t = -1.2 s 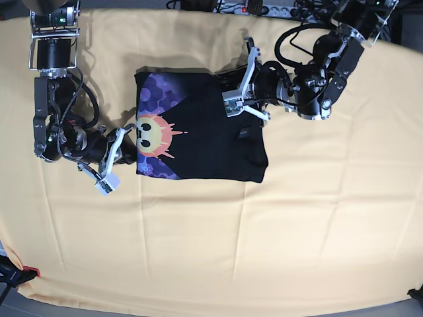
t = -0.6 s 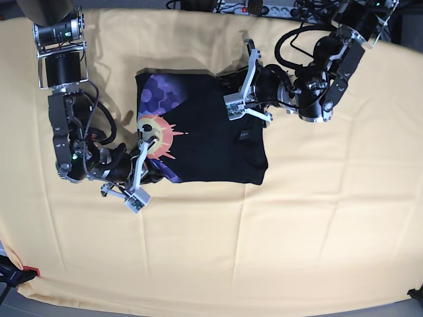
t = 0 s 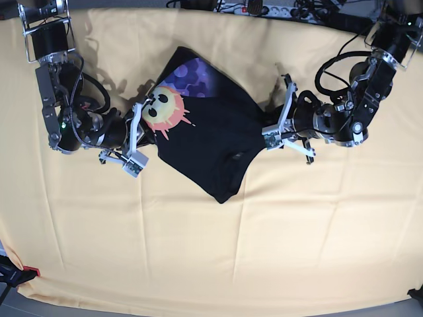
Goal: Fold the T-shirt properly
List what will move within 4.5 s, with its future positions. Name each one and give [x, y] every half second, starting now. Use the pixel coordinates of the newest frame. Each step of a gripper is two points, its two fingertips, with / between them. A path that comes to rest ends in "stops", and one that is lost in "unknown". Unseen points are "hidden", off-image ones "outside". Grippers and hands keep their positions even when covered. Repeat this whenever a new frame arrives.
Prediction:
black printed T-shirt: [206, 124] [195, 125] stops
robot's left gripper: [260, 123]/[260, 122] [237, 164]/[236, 163] [252, 183]/[252, 182] [278, 188]/[278, 187] [292, 183]/[291, 182] [289, 177]/[288, 177] [301, 143]/[301, 143] [304, 19]/[304, 18] outside outside
robot's right gripper: [165, 134]/[165, 135] [150, 99]/[149, 99] [148, 100]/[147, 101] [136, 115]/[136, 116] [160, 87]/[159, 88] [161, 98]/[160, 98] [112, 85]/[111, 85] [83, 9]/[82, 9] outside outside

